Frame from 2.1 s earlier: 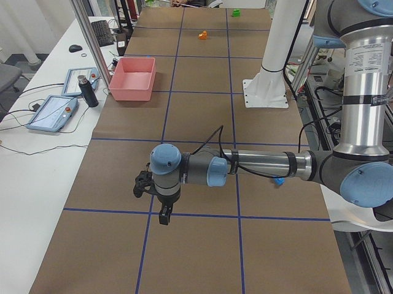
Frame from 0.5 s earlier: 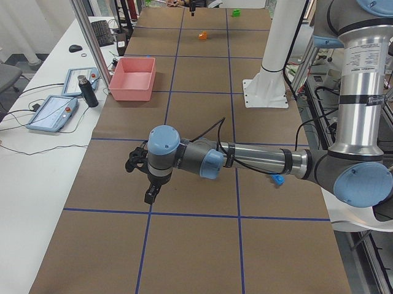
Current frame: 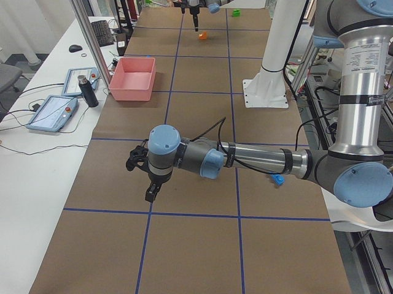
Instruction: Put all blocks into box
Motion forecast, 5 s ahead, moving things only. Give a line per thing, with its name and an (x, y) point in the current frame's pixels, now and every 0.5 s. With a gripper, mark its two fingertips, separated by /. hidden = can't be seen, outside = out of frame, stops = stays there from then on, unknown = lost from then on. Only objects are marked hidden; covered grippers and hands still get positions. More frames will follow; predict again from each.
orange block: (203, 36) (203, 36) (203, 36) (202, 34) (199, 23) (192, 15) (184, 10) (175, 6) (162, 7) (153, 15) (145, 24)
robot's left gripper: (153, 198)/(163, 178) (151, 196)/(162, 177) (151, 196)/(162, 176) (151, 195)/(162, 175) (158, 183)/(170, 165) (177, 171)/(189, 157) (189, 169)/(203, 157) (196, 169)/(210, 159) (198, 171)/(211, 161) (199, 173)/(212, 163) (201, 175)/(214, 165)
robot's right gripper: (198, 32)/(197, 27) (202, 35)/(202, 30) (204, 38)/(204, 33) (205, 36)/(205, 34) (201, 24)/(201, 22) (193, 15)/(193, 14) (187, 11)/(186, 10) (178, 6)/(177, 5) (165, 8)/(164, 7) (151, 18)/(150, 17) (144, 25)/(143, 24)

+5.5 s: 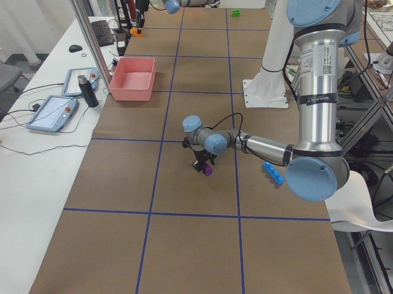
orange block: (136, 32) (138, 43) (140, 53) (142, 63) (144, 68) (145, 73) (146, 77) stops
purple block: (205, 168) (207, 161) (209, 154) (211, 148) (195, 121) (178, 94) (159, 70) (135, 59) (130, 55) (128, 54) (127, 55)
robot's left gripper: (204, 173)/(213, 164) (206, 170)/(211, 166) (208, 161)/(213, 157) (210, 151)/(214, 147) (197, 138)/(201, 133) (179, 100)/(182, 94) (161, 75)/(163, 69) (140, 64)/(141, 58) (134, 61)/(136, 56) (133, 59)/(134, 55) (129, 61)/(130, 56)
robot's right gripper: (139, 34)/(139, 32) (140, 47)/(139, 45) (144, 59)/(143, 57) (146, 65)/(145, 62) (140, 59)/(139, 54) (141, 52)/(140, 46) (150, 46)/(150, 40) (150, 45)/(150, 38) (146, 52)/(145, 45) (149, 59)/(148, 52) (151, 62)/(150, 56)

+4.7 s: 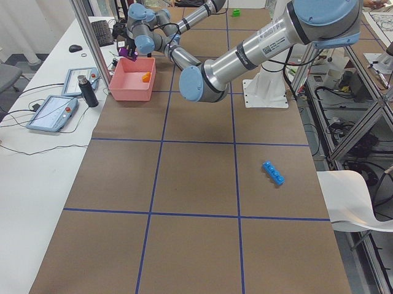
purple block: (127, 54) (127, 56) (127, 57) (130, 62) (133, 68) (137, 76) (141, 84) stops
small blue block: hidden hidden hidden hidden (133, 32) (133, 40) (133, 48) (135, 57) (138, 66) (140, 73) (140, 73)
robot's left gripper: (131, 60)/(132, 55) (129, 61)/(130, 57) (129, 63)/(131, 59) (130, 68)/(132, 63) (135, 72)/(136, 68) (135, 74)/(137, 64) (143, 77)/(147, 67) (162, 98)/(168, 89) (184, 120)/(192, 110) (208, 136)/(217, 125) (228, 148)/(238, 138)
robot's right gripper: (150, 61)/(149, 54) (151, 62)/(150, 57) (149, 60)/(149, 57) (140, 47)/(140, 44) (134, 32)/(135, 31) (132, 34)/(132, 33) (132, 46)/(133, 44) (135, 58)/(135, 55) (136, 63)/(136, 60) (139, 57)/(140, 51) (161, 38)/(162, 30)

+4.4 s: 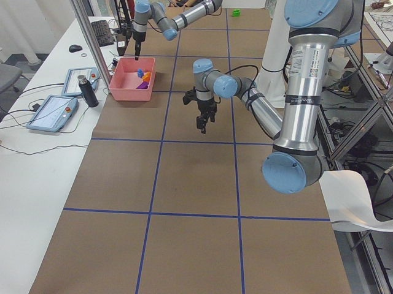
robot's left gripper: (203, 133)/(211, 122) (224, 146)/(234, 136) (242, 155)/(252, 144) (258, 159)/(268, 148) (267, 161)/(277, 150) (268, 167)/(278, 156) (267, 171)/(278, 162) (268, 173)/(279, 163) (269, 173)/(278, 165) (272, 171)/(275, 167) (272, 160)/(276, 157)
robot's right gripper: (137, 61)/(138, 55) (154, 43)/(155, 36) (180, 24)/(179, 15) (194, 19)/(192, 11) (204, 17)/(201, 9) (211, 14)/(208, 7) (214, 12)/(210, 5) (216, 11)/(212, 4) stops

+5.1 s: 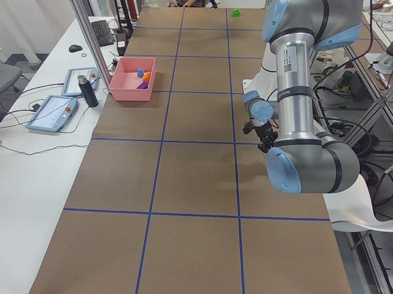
long blue block: hidden hidden (246, 113) (242, 110) (236, 106) (229, 101) (223, 96) (217, 91) (209, 84) (196, 77) (181, 69)
robot's left gripper: (272, 158)/(276, 154) (265, 138)/(268, 134) (248, 122)/(250, 118) (238, 106)/(240, 102) (234, 105)/(236, 101) (226, 101)/(228, 98) (222, 99)/(224, 95) (218, 93)/(220, 89) (206, 84)/(208, 80) (197, 75)/(198, 71) (179, 71)/(179, 66)
robot's right gripper: (217, 8)/(214, 2) (220, 8)/(217, 1) (224, 11)/(221, 5) (228, 14)/(224, 9) (233, 14)/(230, 9) (238, 14)/(235, 9) (238, 14)/(236, 9) (238, 15)/(236, 11) (238, 15)/(237, 13) (234, 10)/(233, 7) outside

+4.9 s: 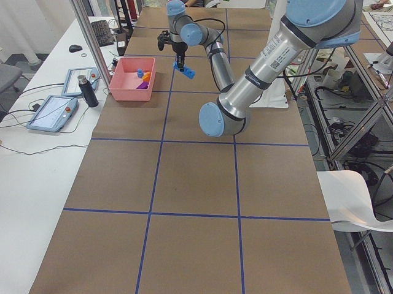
long blue block: (184, 70) (161, 65) (138, 60) (131, 64) (138, 75) (140, 80) stops
small blue block: (140, 73) (140, 73) (140, 73) (140, 73) (140, 73) hidden hidden hidden hidden (140, 73) (131, 70)
green block: hidden hidden hidden hidden hidden hidden hidden (138, 36) (139, 43) (139, 54) (129, 76)
robot's left gripper: (183, 72)/(183, 67) (157, 67)/(157, 63) (131, 57)/(131, 52) (129, 68)/(129, 63) (135, 75)/(135, 67) (134, 74)/(134, 63) (134, 84)/(136, 74) (148, 103)/(151, 93) (157, 121)/(162, 110) (161, 132)/(167, 120) (161, 145)/(168, 133)
robot's right gripper: (228, 0)/outside outside outside outside outside outside (155, 15)/(155, 13) (142, 31)/(142, 29) (139, 49)/(139, 46) (140, 57)/(140, 54) (138, 46)/(139, 41)

